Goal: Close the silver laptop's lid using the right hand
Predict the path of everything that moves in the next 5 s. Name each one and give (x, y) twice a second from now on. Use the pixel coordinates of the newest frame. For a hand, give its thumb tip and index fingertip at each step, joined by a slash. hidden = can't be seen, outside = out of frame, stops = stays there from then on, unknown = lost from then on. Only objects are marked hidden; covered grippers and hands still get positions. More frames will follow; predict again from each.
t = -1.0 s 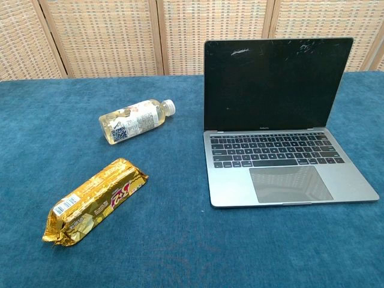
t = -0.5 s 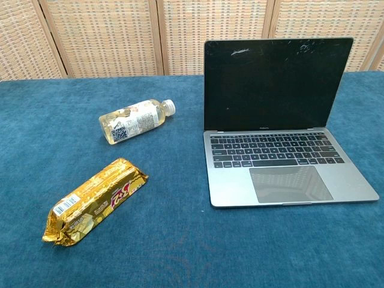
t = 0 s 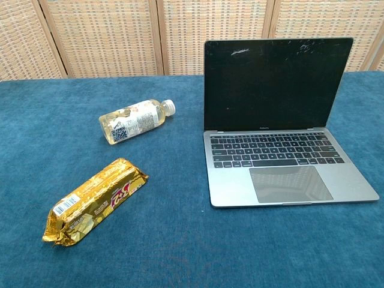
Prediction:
silver laptop: (281, 122) (281, 122) (281, 122) (281, 122) (281, 122) (281, 122) (281, 122) (281, 123) (282, 124) (284, 128) (287, 135)
white and black robot hand: outside outside (383, 35)/(359, 20) (361, 36)/(325, 26) (331, 19)/(300, 12) (313, 28)/(287, 25) (305, 34)/(281, 36) (300, 32)/(279, 39) (303, 27)/(282, 38) (305, 33)/(291, 54) (315, 41)/(301, 67)

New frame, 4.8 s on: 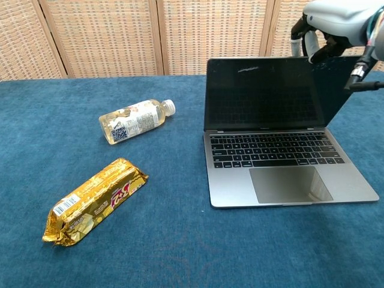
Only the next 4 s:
silver laptop: (286, 130) (288, 141) (286, 158) (285, 166) stops
white and black robot hand: (310, 32)/(296, 58) (323, 54)/(308, 80) (348, 84)/(330, 108) (363, 117)/(344, 141) (361, 154)/(343, 175) (360, 155)/(344, 171) (375, 124)/(364, 124) outside outside

